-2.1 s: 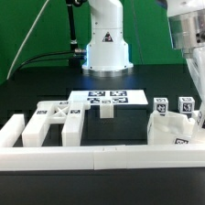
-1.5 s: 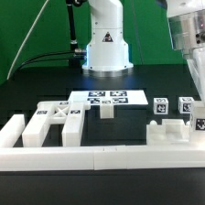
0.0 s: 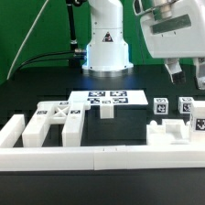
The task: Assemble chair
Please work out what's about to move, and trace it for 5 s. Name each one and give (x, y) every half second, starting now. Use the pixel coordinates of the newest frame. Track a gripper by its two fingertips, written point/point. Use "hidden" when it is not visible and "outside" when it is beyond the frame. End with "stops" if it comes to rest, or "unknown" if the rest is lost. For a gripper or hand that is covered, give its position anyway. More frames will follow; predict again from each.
white chair leg: (107, 109) (107, 109) (107, 109) (107, 109) (107, 109) (107, 109) (107, 109) (107, 109) (107, 109) (107, 109) (110, 106)
gripper: (181, 84)/(202, 87) (146, 93)/(173, 95) (139, 95)/(174, 93) (101, 106)/(135, 104) (99, 109)/(133, 105) (101, 99)/(132, 94) (98, 102)/(128, 97) (94, 107)/(124, 103) (95, 109)/(124, 106) (97, 109)/(120, 107) (102, 109)/(115, 108)

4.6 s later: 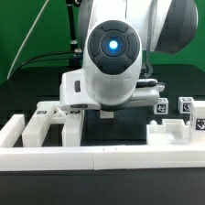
white chair leg: (107, 109) (110, 105) (124, 78) (129, 76) (134, 74) (141, 74) (147, 80) (153, 96) (159, 113) (159, 113) (160, 114)
gripper: (100, 109)/(117, 108) (102, 109)/(115, 108) (117, 79)/(131, 77) (116, 84)/(130, 82) (131, 61)/(148, 59) (133, 68)/(151, 66) (135, 58)/(155, 57) (146, 81)/(165, 80) (150, 97)/(168, 96) (149, 96)/(168, 96) (151, 98)/(169, 97)

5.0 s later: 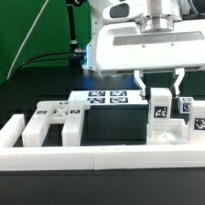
white chair seat: (177, 135) (171, 136) (168, 136) (168, 136) (168, 136) (168, 136) (169, 136) (176, 136) (179, 136) stops
white chair leg: (199, 122) (194, 118) (191, 117) (191, 117) (191, 117) (191, 117) (192, 117) (199, 120) (203, 122) stops
white chair leg: (160, 114) (159, 118) (155, 121) (155, 121) (155, 121) (155, 121) (154, 121) (157, 121) (159, 120) (162, 120) (163, 119)
gripper: (151, 98)/(169, 97) (150, 104)/(168, 104) (142, 105)/(175, 104) (138, 105)/(179, 104) (136, 101)/(178, 98) (141, 112)/(182, 107) (137, 117)/(169, 114) (146, 116)/(164, 115) (154, 115)/(166, 117) (163, 114)/(169, 117) (152, 114)/(182, 117)

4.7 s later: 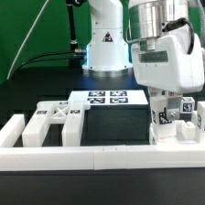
gripper: (161, 114)/(171, 117) (149, 114)/(184, 117) (150, 114)/(192, 114) (160, 115)/(178, 115) (162, 114)/(173, 117) (172, 115)/(177, 119) (157, 109)/(189, 113) (148, 111)/(190, 112) (158, 111)/(180, 112) (159, 112)/(172, 115) (165, 112)/(169, 116)

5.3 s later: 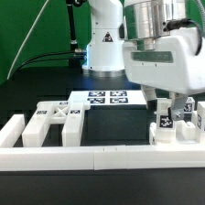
gripper: (155, 111)/(175, 117) (147, 112)/(184, 114) (153, 115)/(191, 116) (160, 116)/(176, 118) (165, 115)/(171, 119) (155, 114)/(184, 119) (150, 116)/(189, 118) (151, 119)/(184, 118) (158, 117)/(174, 119) (163, 116)/(168, 120) (156, 116)/(177, 121)

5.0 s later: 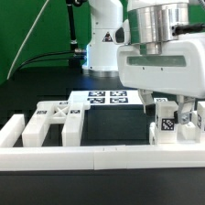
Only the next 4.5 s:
gripper: (156, 116)/(177, 121) (146, 117)/(183, 120) (145, 119)/(184, 120) (155, 118)/(170, 120) (161, 117)/(164, 121) (157, 117)/(172, 122) (148, 118)/(183, 120) (147, 119)/(188, 119) (156, 118)/(173, 120) (162, 116)/(167, 120)

